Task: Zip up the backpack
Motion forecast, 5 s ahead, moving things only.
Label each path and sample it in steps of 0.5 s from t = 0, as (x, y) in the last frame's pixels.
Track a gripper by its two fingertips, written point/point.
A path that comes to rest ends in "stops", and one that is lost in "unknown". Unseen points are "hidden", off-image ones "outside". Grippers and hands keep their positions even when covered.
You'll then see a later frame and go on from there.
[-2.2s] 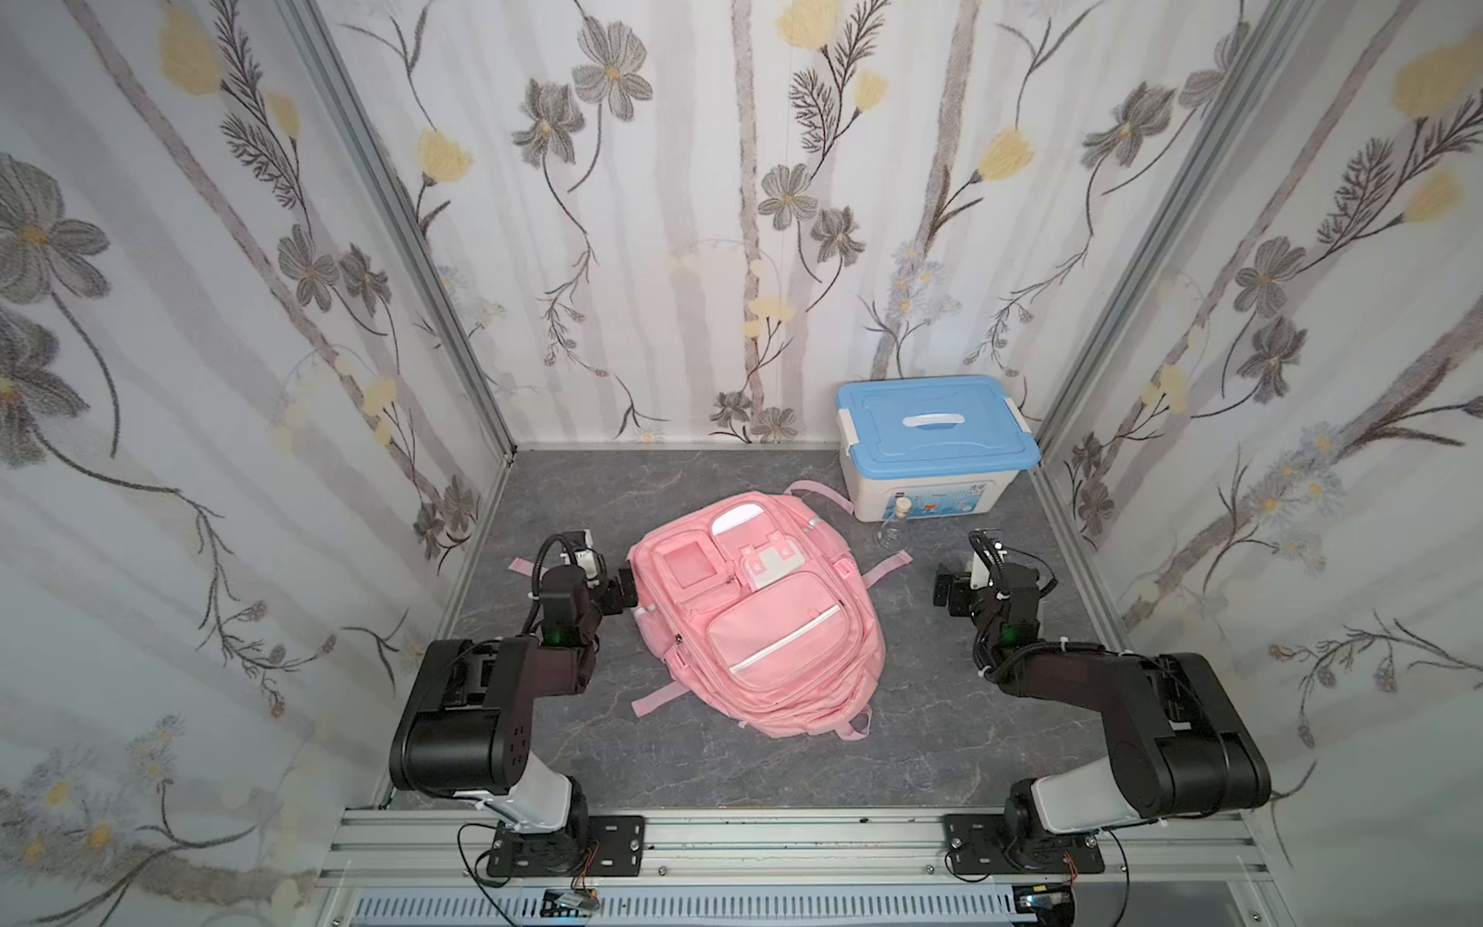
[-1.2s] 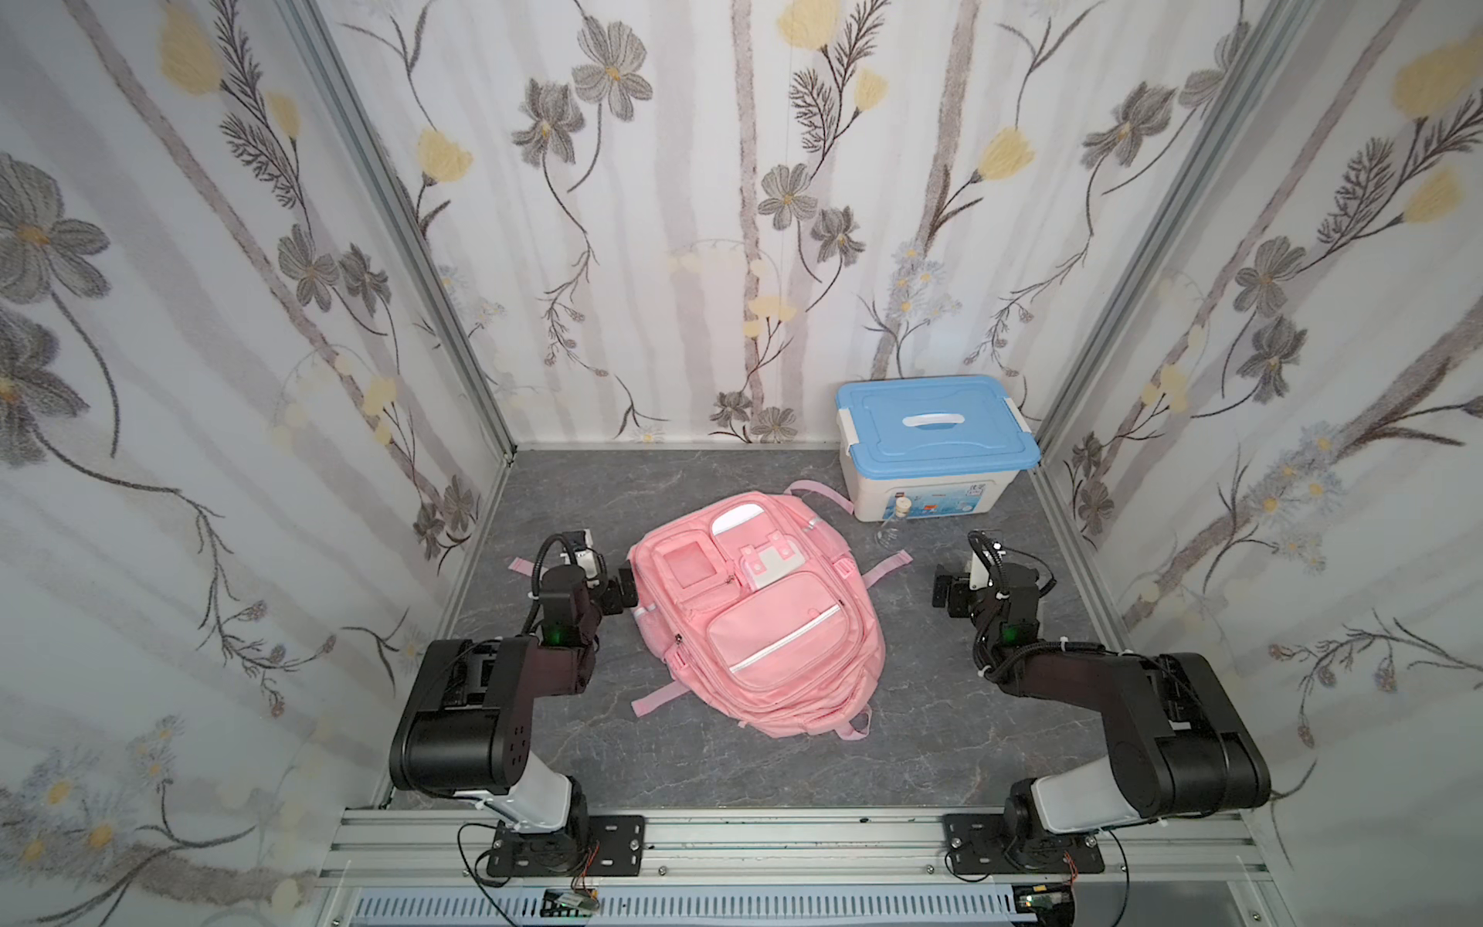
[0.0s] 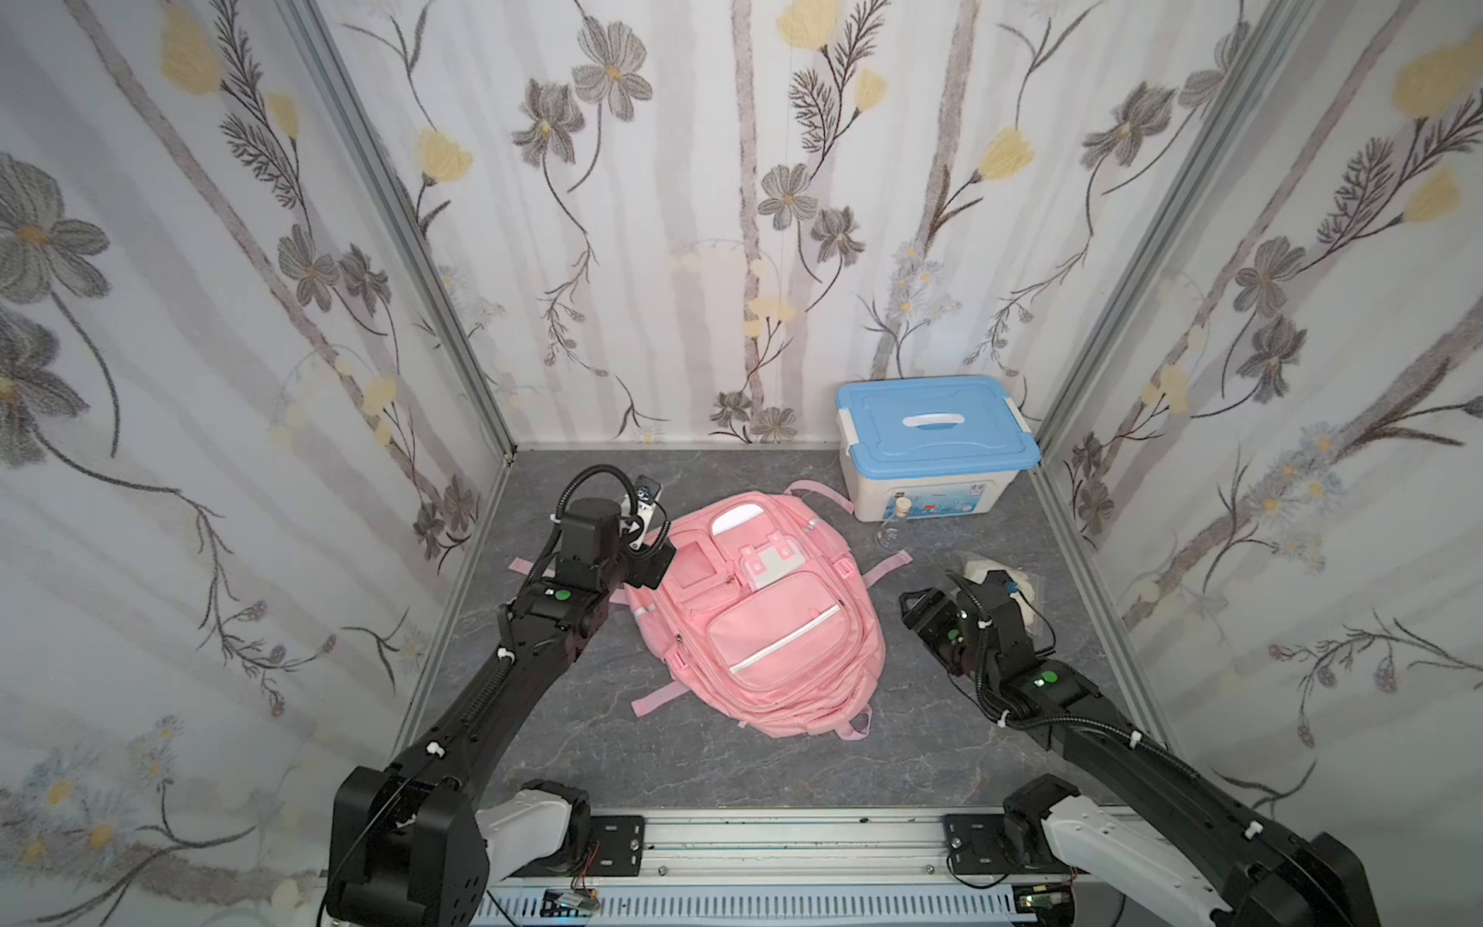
pink backpack: (758, 612) (753, 612) (749, 583) (766, 577) (758, 577) (760, 575) (762, 572) (764, 565) stops
robot's left gripper: (612, 513)/(666, 542) (647, 560)/(672, 588) (660, 587)/(671, 602) (678, 591)/(690, 613) (672, 609)/(682, 634) (682, 605)/(688, 623) (696, 617)/(701, 635) (691, 610)/(696, 638) (682, 592)/(691, 624) (650, 589)/(695, 577) (668, 619)/(679, 583)
robot's right gripper: (902, 596)/(928, 625) (845, 637)/(868, 666) (852, 595)/(856, 598) (862, 578)/(870, 580) (855, 572)/(887, 578) (854, 587)/(881, 602) (764, 643)/(784, 650) (755, 652)/(774, 657) (767, 663)/(788, 670) (773, 659)/(794, 667) (760, 661)/(781, 668)

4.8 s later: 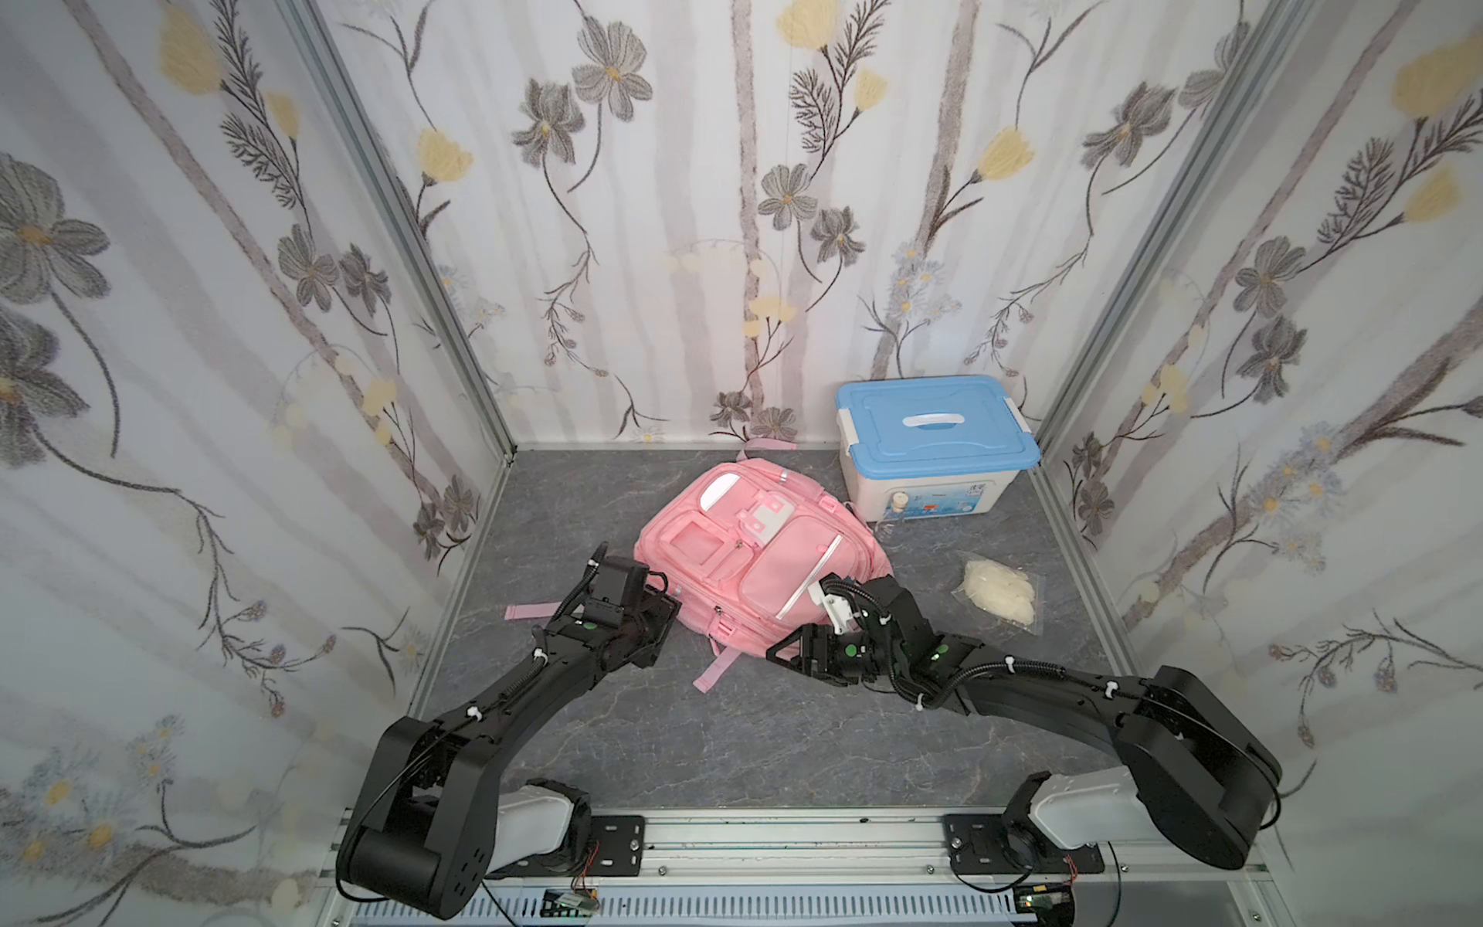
pink backpack: (762, 559) (765, 559) (767, 556) (767, 556) (774, 554) (778, 558) (773, 555) (766, 551) (762, 547) (755, 549) (732, 561)
robot's left gripper: (664, 636)/(679, 604) (683, 604)/(690, 572) (688, 591)/(694, 565) (696, 588)/(701, 567) (710, 577)/(711, 576) (711, 584)/(712, 583) (711, 586)/(711, 585) (711, 587)/(711, 585) (711, 586)/(711, 585) (702, 589)/(702, 588) (678, 598)/(678, 597)
robot's right gripper: (767, 657)/(789, 666) (756, 661)/(779, 668) (755, 666)/(779, 673) (755, 662)/(779, 670) (731, 647)/(754, 655) (715, 635)/(734, 639) (718, 633)/(737, 636) (720, 625)/(739, 625) (728, 610)/(737, 611) (730, 614)/(732, 615) (755, 634)/(758, 633)

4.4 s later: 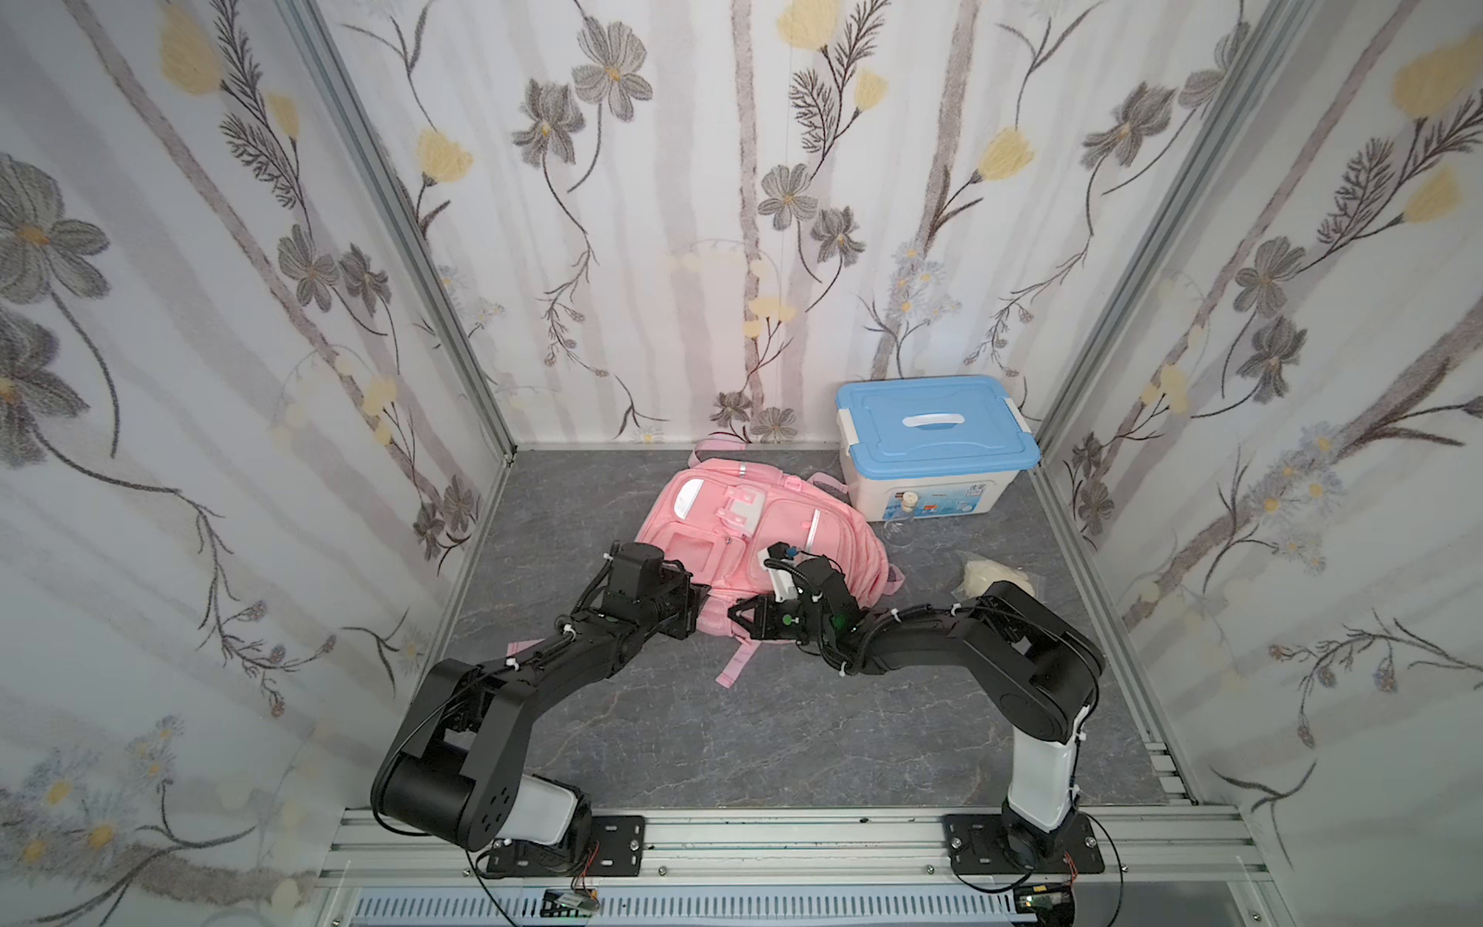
pink backpack: (760, 547) (737, 559) (714, 570) (700, 578) (699, 578) (698, 576) (697, 575) (697, 575) (697, 575) (691, 576) (676, 581)
robot's left gripper: (707, 589)/(707, 587) (681, 597)/(681, 596) (643, 601)/(643, 599) (607, 575)/(614, 544) (643, 629)/(644, 605) (660, 636)/(661, 611) (667, 638)/(667, 617) (668, 651)/(669, 632) (673, 637)/(673, 637) (660, 645)/(660, 643) (628, 647)/(629, 644)
robot's right gripper: (731, 612)/(733, 612) (749, 627)/(751, 627) (762, 636)/(764, 634) (698, 681)/(700, 679) (684, 671)/(686, 670) (677, 668)/(680, 667) (680, 668)/(682, 666) (677, 665)/(679, 663) (677, 665)/(679, 664) (706, 668)/(708, 666) (750, 647)/(752, 644)

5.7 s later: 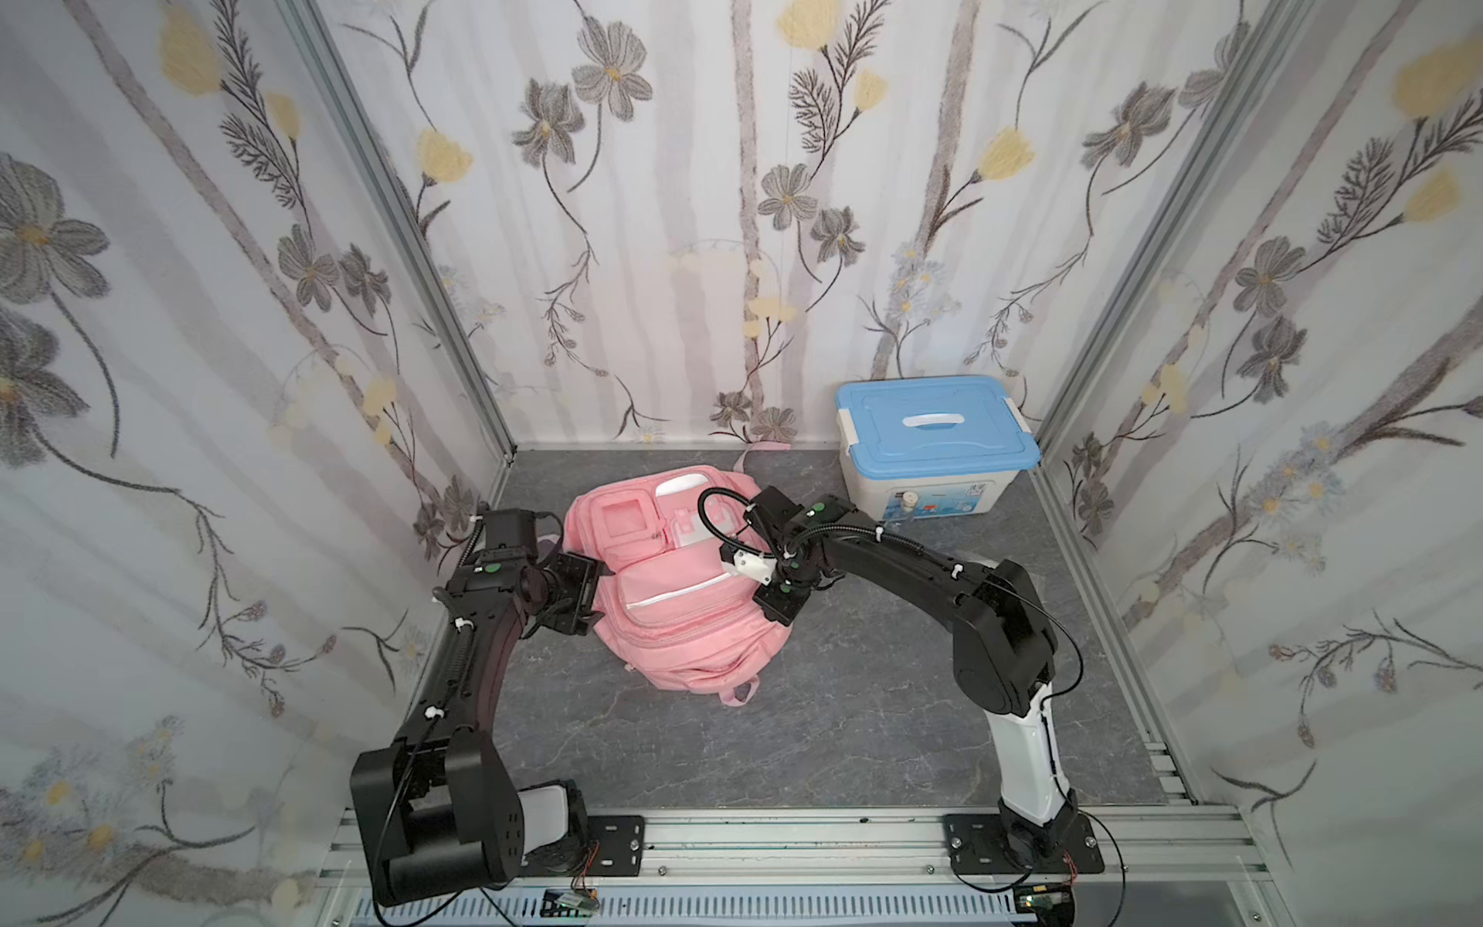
pink backpack: (677, 577) (667, 584) (665, 584) (670, 586) (681, 589) (690, 586) (704, 568) (728, 549) (747, 540) stops
robot's left gripper: (604, 610)/(613, 573) (683, 645)/(690, 611) (710, 637)/(713, 610) (715, 632)/(715, 630) (709, 638)/(709, 636) (709, 629)/(709, 627) (732, 599)/(732, 597) (776, 569)/(776, 567) (785, 562)/(785, 560) (791, 563)/(791, 557) (711, 587)/(717, 540)
robot's right gripper: (768, 617)/(770, 615) (747, 630)/(749, 628) (741, 633)/(744, 631) (752, 635)/(754, 633) (779, 598)/(781, 596) (787, 570)/(789, 567) (788, 531)/(831, 507) (783, 588)/(813, 608) (787, 574)/(808, 596) (794, 563)/(795, 564) (824, 564)/(826, 565)

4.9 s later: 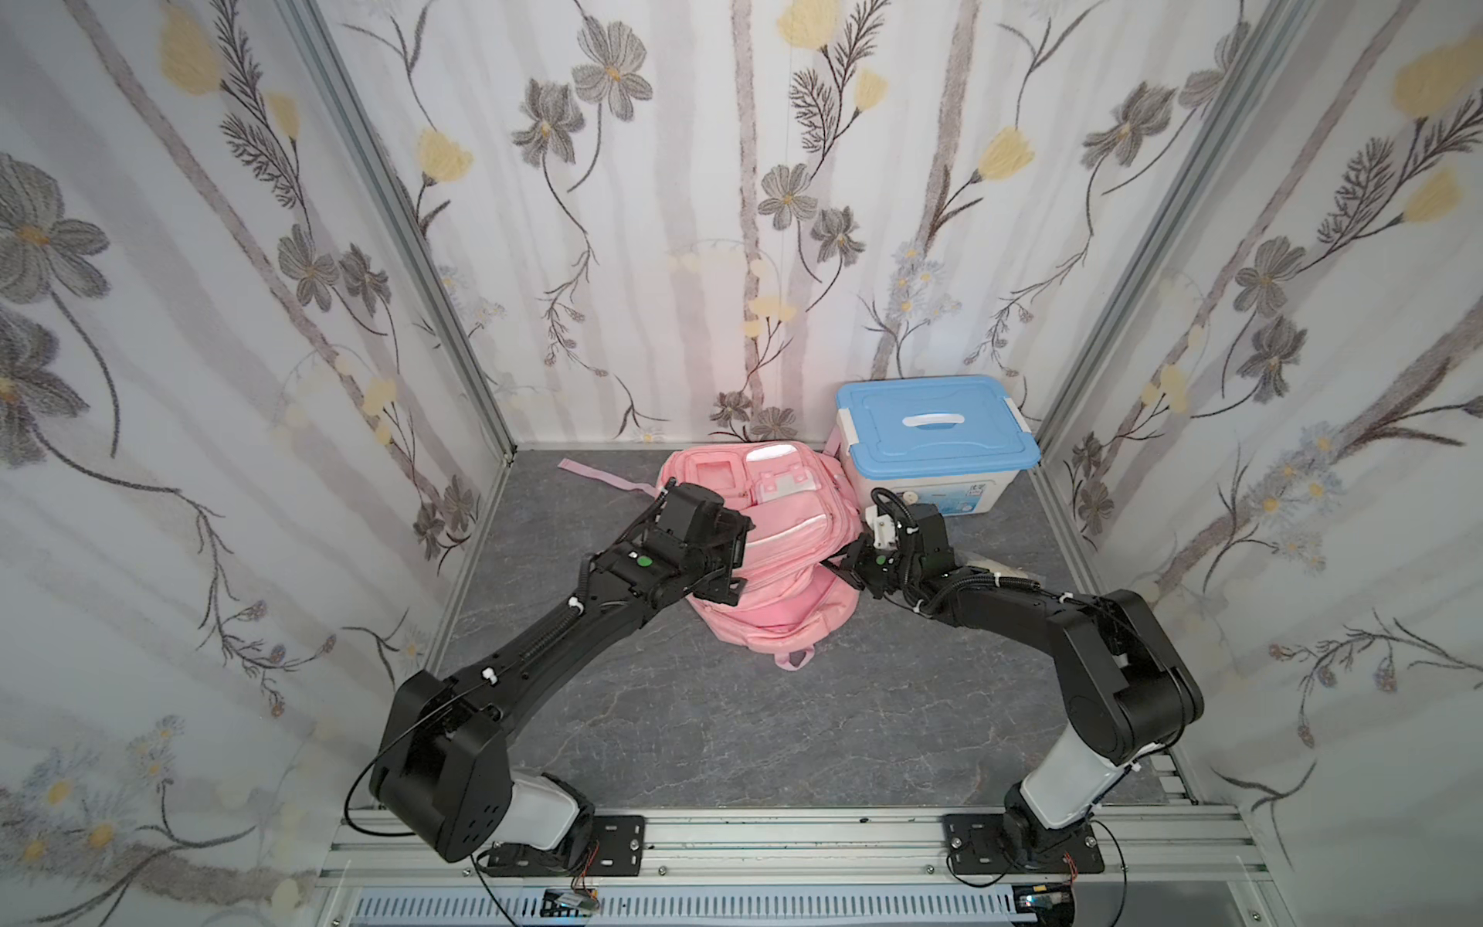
pink backpack: (758, 542) (758, 549) (755, 556) (755, 556) (752, 559) (730, 584) (741, 575) (758, 572) stops
robot's left gripper: (746, 578)/(753, 528) (672, 576)/(690, 541) (651, 544)/(665, 522) (655, 544)/(670, 521) (671, 534)/(671, 533) (635, 609)/(635, 608) (658, 601)/(658, 601) (675, 609)/(675, 609) stops
robot's right gripper: (821, 559)/(822, 560) (826, 595)/(827, 596) (830, 605)/(831, 606) (828, 604)/(833, 606) (817, 598)/(839, 610) (820, 555)/(847, 570) (732, 656)/(757, 647) (683, 728)/(710, 701) (672, 686)/(705, 665) (670, 666)/(700, 650) (690, 639)/(691, 639)

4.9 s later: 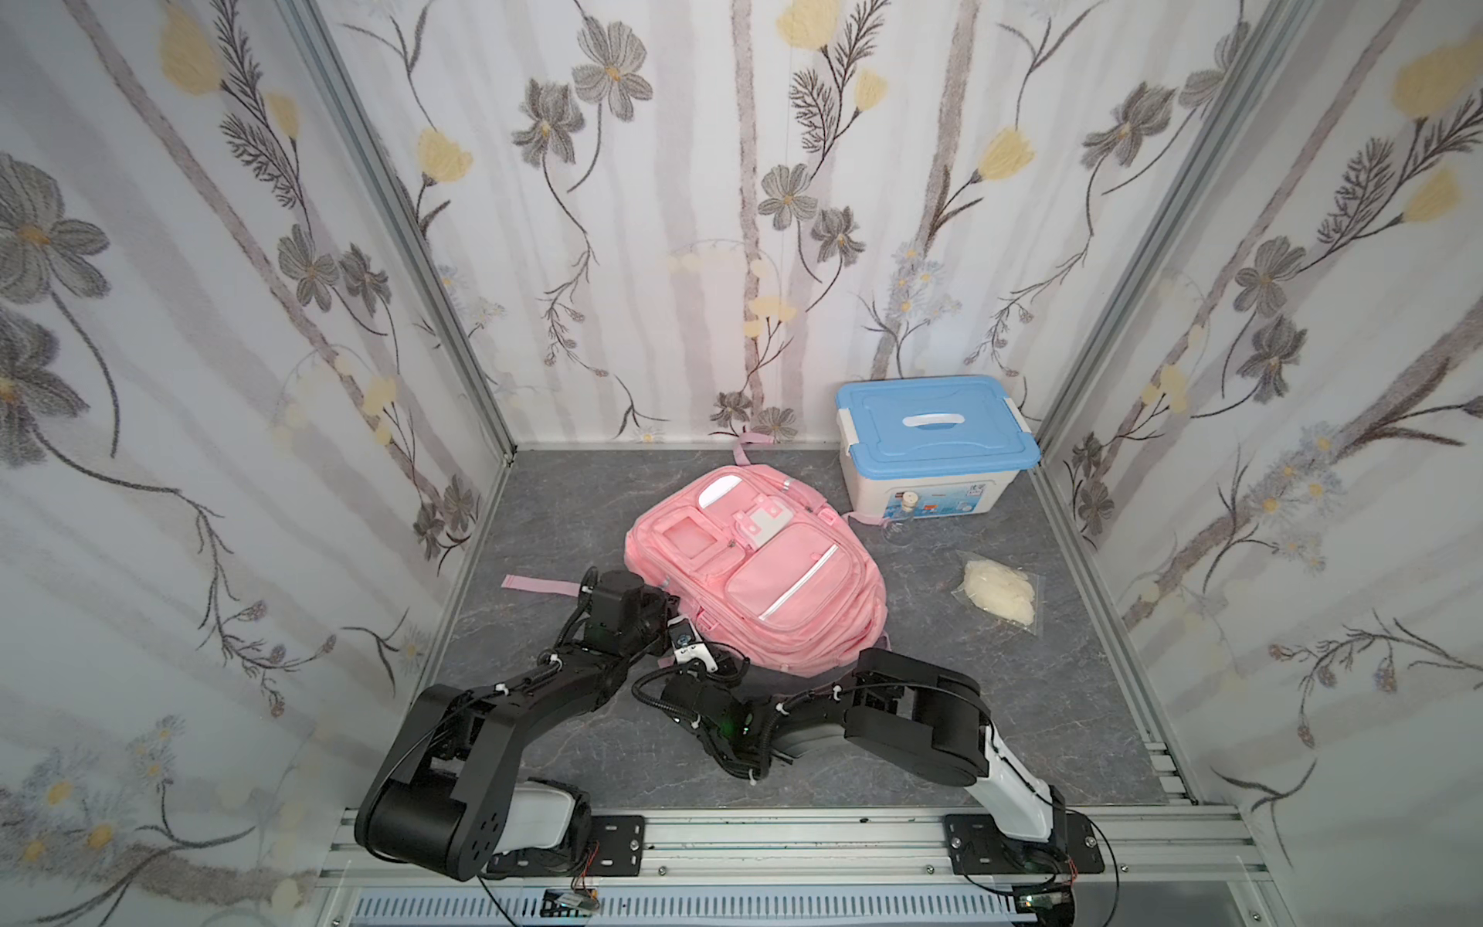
pink backpack: (760, 568) (760, 568) (760, 568) (760, 568) (762, 568) (759, 568) (741, 570) (726, 567) (712, 569) (702, 568) (700, 564)
robot's left gripper: (676, 598)/(676, 598) (676, 598)/(676, 597) (674, 597)/(674, 596) (676, 597)/(676, 596) (678, 600)/(678, 600) (673, 598)/(673, 598) (646, 605)/(646, 605) (636, 597)/(636, 597) (626, 603)/(629, 577) (647, 665)/(650, 638) (657, 662)/(661, 639)
robot's right gripper: (683, 642)/(696, 637) (707, 648)/(708, 648) (672, 666)/(712, 644) (671, 638)/(697, 626) (698, 632)/(700, 631) (711, 647)/(714, 646) (724, 673)/(726, 671) (750, 678)/(751, 676) (702, 685)/(703, 682) (673, 680)/(675, 678) (668, 671)/(670, 669)

